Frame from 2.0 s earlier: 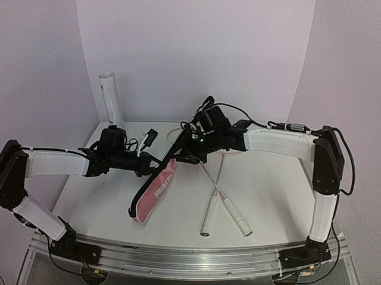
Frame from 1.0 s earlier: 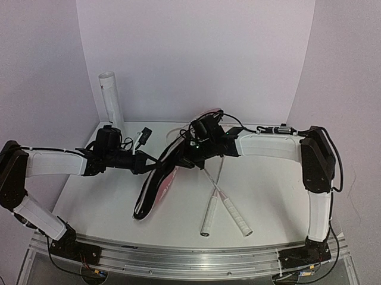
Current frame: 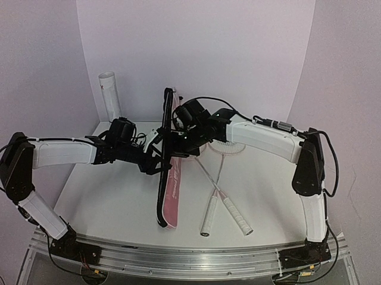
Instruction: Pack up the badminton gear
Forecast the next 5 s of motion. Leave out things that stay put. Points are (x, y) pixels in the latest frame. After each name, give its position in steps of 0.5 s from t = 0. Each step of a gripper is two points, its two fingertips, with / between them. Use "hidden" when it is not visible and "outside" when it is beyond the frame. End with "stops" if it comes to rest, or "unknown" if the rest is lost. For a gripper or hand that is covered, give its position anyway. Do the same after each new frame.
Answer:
pink and black racket bag: (170, 157) (168, 157) (167, 158) (169, 162) (169, 163) (168, 163) (170, 164) (168, 156) (160, 154) (163, 159) (165, 159)
robot's left gripper: (164, 157)/(171, 167) (153, 152)/(162, 158) (147, 160)/(160, 162) (147, 165)/(157, 164) (148, 171)/(157, 170) (147, 177)/(155, 176) (156, 176)/(157, 175) (155, 154)/(155, 154) (153, 149)/(153, 149) (152, 152)/(152, 152) (154, 150)/(154, 150)
robot's right gripper: (170, 154)/(170, 154) (170, 155)/(170, 155) (168, 156)/(168, 156) (168, 161)/(168, 161) (165, 158)/(165, 158) (164, 158)/(164, 158) (162, 157)/(162, 157) (182, 159)/(183, 159) (202, 160)/(217, 165) (218, 189)/(235, 189) (223, 202)/(234, 201)

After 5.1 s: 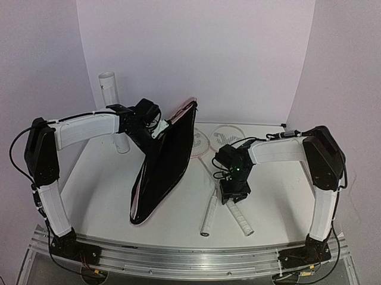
pink and black racket bag: (166, 159) (165, 160) (167, 158) (168, 159) (169, 158) (170, 153) (174, 149) (178, 143) (178, 138) (182, 138) (189, 141)
pink badminton racket with white grip: (211, 174) (220, 172) (225, 173) (232, 174) (235, 177) (239, 175) (243, 179) (249, 181) (246, 185) (240, 188) (228, 182)
robot's left gripper: (154, 150)/(154, 150) (152, 149)/(152, 149) (154, 144)/(155, 145) (158, 144)/(158, 145) (158, 144)/(159, 144) (164, 143)/(164, 143) (168, 137)/(169, 137) (172, 131)/(173, 131) (170, 126)/(171, 126) (174, 126)/(175, 126) (181, 135)/(182, 135)
robot's right gripper: (223, 202)/(234, 202) (228, 201)/(233, 200) (227, 197)/(232, 197) (232, 204)/(236, 204) (232, 201)/(237, 202) (239, 197)/(244, 199) (244, 207)/(249, 208) (256, 210)/(261, 211) (257, 217)/(262, 217) (262, 225)/(267, 223) (246, 218)/(252, 216)

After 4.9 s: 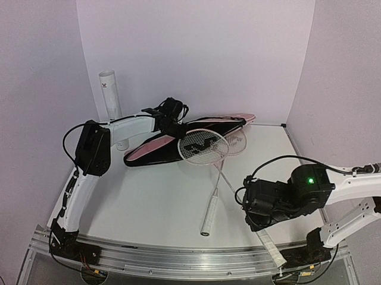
pink and black racket bag: (188, 140) (191, 149) (191, 160) (185, 162) (180, 162) stops
pink badminton racket with white grip: (228, 183) (229, 174) (216, 160) (202, 162) (191, 162) (188, 164) (188, 164) (188, 164) (188, 167) (184, 166) (183, 167)
pink badminton racket with white grip: (219, 174) (219, 174) (219, 174) (219, 174) (219, 174) (219, 174) (219, 174) (219, 174) (219, 174) (228, 176) (229, 176)
robot's left gripper: (181, 133)/(181, 134) (191, 148)/(192, 148) (201, 158)/(201, 158) (193, 161)/(193, 161) (187, 165)/(188, 165) (182, 166)/(182, 166) (182, 167)/(182, 167) (182, 167)/(182, 167) (178, 166)/(178, 166) (167, 161)/(167, 161) (156, 151)/(156, 151)
robot's right gripper: (247, 219)/(252, 218) (236, 197)/(242, 197) (212, 177)/(217, 179) (196, 176)/(200, 178) (185, 185)/(190, 187) (182, 174)/(197, 179) (204, 160)/(212, 166) (200, 155)/(207, 162) (205, 159)/(205, 159) (209, 147)/(209, 147) (210, 137)/(210, 137)

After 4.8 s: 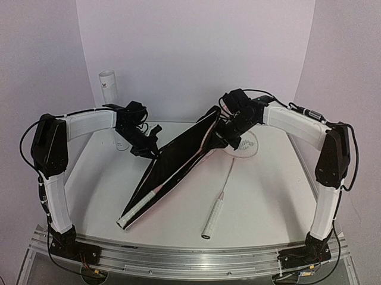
pink and black racket bag: (180, 162) (178, 169) (176, 166) (177, 171) (176, 173) (174, 170) (175, 170) (177, 170) (181, 172) (182, 174) (178, 171)
pink badminton racket with white grip: (183, 166) (182, 170) (177, 170) (178, 174) (178, 175) (177, 171) (177, 171) (178, 172) (184, 174) (187, 175) (180, 171)
robot's left gripper: (159, 159)/(160, 159) (157, 159)/(158, 159) (158, 164)/(162, 167) (165, 177)/(165, 177) (165, 169)/(166, 169) (167, 167)/(168, 167) (167, 166)/(168, 167) (168, 167)/(168, 167) (168, 167)/(168, 167) (169, 168)/(169, 168) (161, 166)/(162, 166)
robot's right gripper: (211, 147)/(211, 147) (209, 154)/(209, 154) (198, 146)/(198, 146) (196, 156)/(196, 156) (195, 152)/(199, 154) (199, 145)/(208, 140) (150, 187)/(146, 171) (144, 210)/(137, 196) (149, 214)/(143, 206) (154, 211)/(151, 208) (153, 199)/(146, 186)

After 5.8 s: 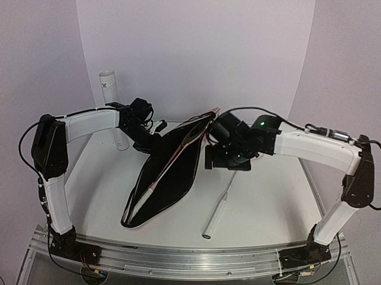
pink and black racket bag: (171, 166) (173, 166) (174, 166) (175, 164) (176, 162) (175, 160) (175, 160) (175, 160) (179, 163) (185, 168) (187, 172)
pink badminton racket with white grip: (170, 164) (173, 163) (174, 162) (175, 161) (175, 158) (174, 157) (174, 157) (174, 157) (179, 160) (185, 165) (187, 169)
pink badminton racket with white grip: (232, 178) (232, 178) (234, 178) (236, 178) (238, 181) (237, 177) (232, 182) (221, 184) (211, 176) (198, 167) (194, 171)
robot's left gripper: (161, 155)/(162, 155) (166, 155)/(167, 155) (166, 155)/(167, 155) (170, 153)/(171, 153) (173, 153)/(173, 153) (174, 152)/(174, 152) (175, 155)/(176, 155) (175, 154)/(176, 154) (177, 154)/(178, 154) (191, 165)/(191, 165) (192, 169)/(193, 169)
robot's right gripper: (207, 162)/(233, 164) (212, 197)/(235, 201) (222, 204)/(231, 206) (232, 202)/(236, 204) (233, 208)/(237, 209) (235, 211)/(240, 212) (240, 223)/(245, 222) (229, 225)/(234, 224) (217, 208)/(222, 207) (195, 186)/(200, 187) (188, 190)/(192, 191)

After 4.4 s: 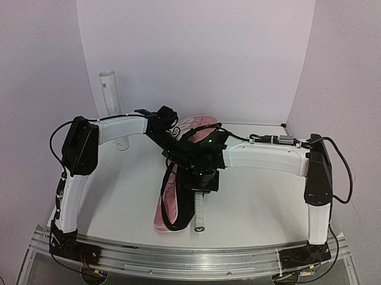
pink and black racket bag: (185, 168) (186, 171) (187, 176) (185, 177) (185, 176) (185, 157) (182, 168) (181, 174) stops
pink badminton racket with white grip: (185, 165) (186, 168) (187, 173) (185, 174) (185, 173) (187, 160) (185, 171) (186, 175) (188, 176) (187, 178) (185, 178)
pink badminton racket with white grip: (198, 166) (194, 170) (192, 175) (190, 176) (189, 175) (189, 163) (187, 174) (188, 178) stops
robot's left gripper: (191, 163)/(191, 163) (192, 169)/(193, 169) (189, 175)/(189, 174) (188, 174)/(189, 174) (188, 172)/(188, 171) (169, 152)/(169, 152) (169, 168)/(169, 169) (171, 169)/(171, 169) (173, 172)/(173, 172) stops
robot's right gripper: (196, 188)/(201, 189) (188, 189)/(192, 191) (180, 188)/(201, 193) (203, 169)/(225, 178) (206, 173)/(210, 176) (205, 153)/(205, 153) (198, 173)/(207, 178) (235, 127)/(246, 132) (244, 131)/(252, 135) (236, 142)/(242, 149) (236, 136)/(240, 141)

